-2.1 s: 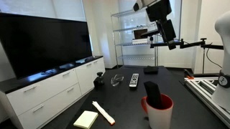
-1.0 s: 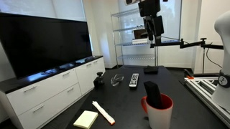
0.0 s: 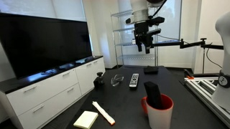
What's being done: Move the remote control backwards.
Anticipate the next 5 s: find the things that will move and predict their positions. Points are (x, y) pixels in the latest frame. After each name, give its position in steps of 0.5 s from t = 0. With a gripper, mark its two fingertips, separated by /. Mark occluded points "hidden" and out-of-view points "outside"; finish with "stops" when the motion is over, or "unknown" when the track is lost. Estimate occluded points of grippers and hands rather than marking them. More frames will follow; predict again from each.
remote control: (134, 81) (134, 81) (134, 81) (134, 81) (134, 81) (134, 81) (134, 81) (134, 81) (134, 80) (135, 80) (136, 76)
gripper: (140, 51)/(147, 53) (140, 55)/(150, 57) (138, 57)/(150, 58) (138, 61)/(150, 63) (137, 63)/(148, 64) (132, 67)/(144, 68) (131, 73)/(143, 74) (132, 76)/(143, 77) (131, 78)/(142, 78) (132, 79)/(138, 79) (131, 77)/(138, 76)

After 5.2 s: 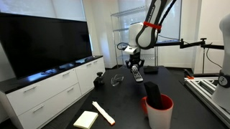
remote control: (137, 74) (131, 67) (125, 60) (121, 56) (119, 56) (117, 57) (121, 60) (123, 60) (121, 60) (118, 59) (116, 57)
gripper: (131, 72)/(138, 71) (127, 57)/(133, 57) (119, 51)/(125, 51) (119, 49)/(124, 49) (114, 48)/(120, 49) (113, 49)/(119, 50) (117, 52)/(123, 52) (118, 53)/(124, 52) (116, 52)/(122, 51) (114, 49)/(120, 49) (111, 47)/(118, 46)

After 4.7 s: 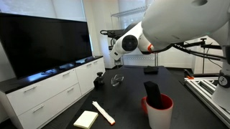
remote control: (117, 58) (115, 56) (115, 58) (113, 53) (111, 48) (111, 48) (111, 47) (111, 46) (109, 46) (107, 48) (107, 50)
gripper: (113, 48)/(119, 48) (111, 47)/(117, 46) (111, 49)/(118, 48) (97, 43)/(105, 41) (107, 47)/(114, 45) (109, 49)/(115, 47) (107, 49)/(114, 47) (106, 46)/(113, 44) (106, 45)/(113, 43) (103, 49)/(110, 47) (103, 51)/(110, 49)

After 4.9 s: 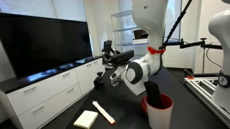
remote control: (107, 50) (107, 54) (107, 61) (106, 62) (105, 63) (108, 61) (110, 59) (112, 60) (111, 61) (109, 72) (107, 80)
gripper: (103, 50)/(110, 48) (103, 55)/(110, 53) (102, 62)/(109, 60) (101, 64)/(108, 61) (101, 66)/(107, 63) (102, 62)/(108, 60) (106, 59)/(112, 57) (108, 60)/(114, 57) (108, 60)/(114, 57) (108, 60)/(114, 58) (106, 64)/(117, 60)

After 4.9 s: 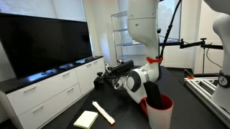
gripper: (107, 64)/(116, 60) (106, 64)/(117, 60) (106, 64)/(117, 60) (106, 64)/(117, 60) (107, 68)/(117, 64) (106, 65)/(116, 63) (106, 68)/(117, 68) (108, 68)/(118, 68) (108, 77)/(119, 76) (107, 80)/(118, 79) (110, 81)/(121, 81)

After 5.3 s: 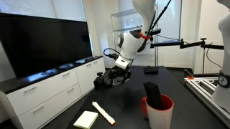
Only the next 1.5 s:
gripper: (111, 83)/(122, 82) (119, 85)/(131, 86) (119, 79)/(131, 83) (116, 74)/(126, 80)

